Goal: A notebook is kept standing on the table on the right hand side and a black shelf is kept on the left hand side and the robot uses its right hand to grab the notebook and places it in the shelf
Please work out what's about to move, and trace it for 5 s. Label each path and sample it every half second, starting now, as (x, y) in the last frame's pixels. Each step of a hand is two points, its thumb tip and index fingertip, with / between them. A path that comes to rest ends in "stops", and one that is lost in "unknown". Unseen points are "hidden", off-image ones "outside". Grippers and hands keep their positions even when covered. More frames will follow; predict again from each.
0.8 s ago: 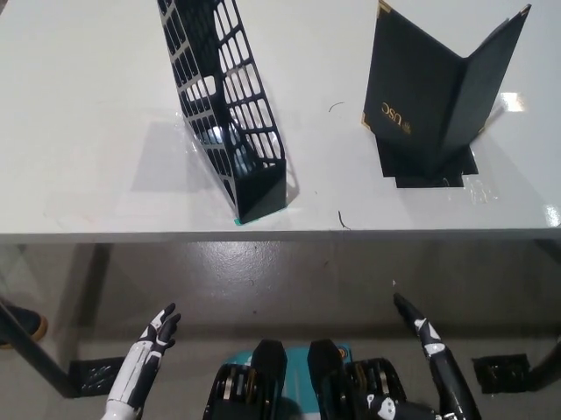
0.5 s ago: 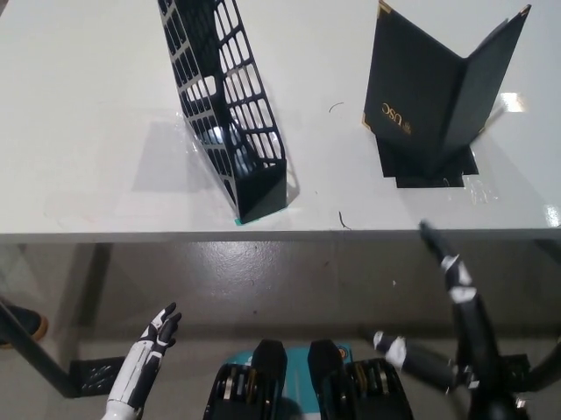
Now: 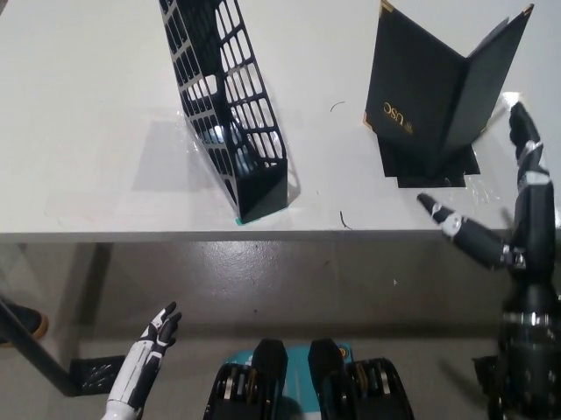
black USC notebook: (441, 93) (441, 93) (437, 91) (436, 79) (432, 63) (429, 47) (438, 28) (415, 6) (358, 1) (304, 0) (282, 2)
right robot hand: (419, 196)/(517, 103) (433, 156)/(525, 81) (420, 119)/(505, 61) (428, 83)/(477, 57) (449, 58)/(471, 54) (467, 37)/(481, 40) (494, 1)/(511, 7) (478, 0)/(500, 0) outside outside outside

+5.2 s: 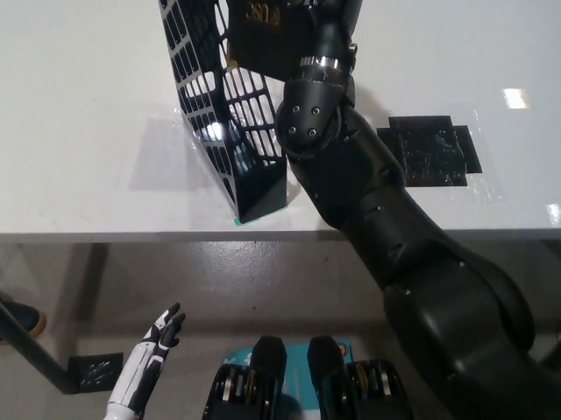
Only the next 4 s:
black USC notebook: (280, 3) (266, 0) (228, 5) (219, 19) (212, 84) (214, 89) (214, 89) (212, 90) (209, 92)
right robot hand: outside outside outside outside (166, 0)/(237, 0) (175, 0)/(254, 0) (282, 45)/(356, 5) (356, 189)/(430, 94) (386, 301)/(458, 216)

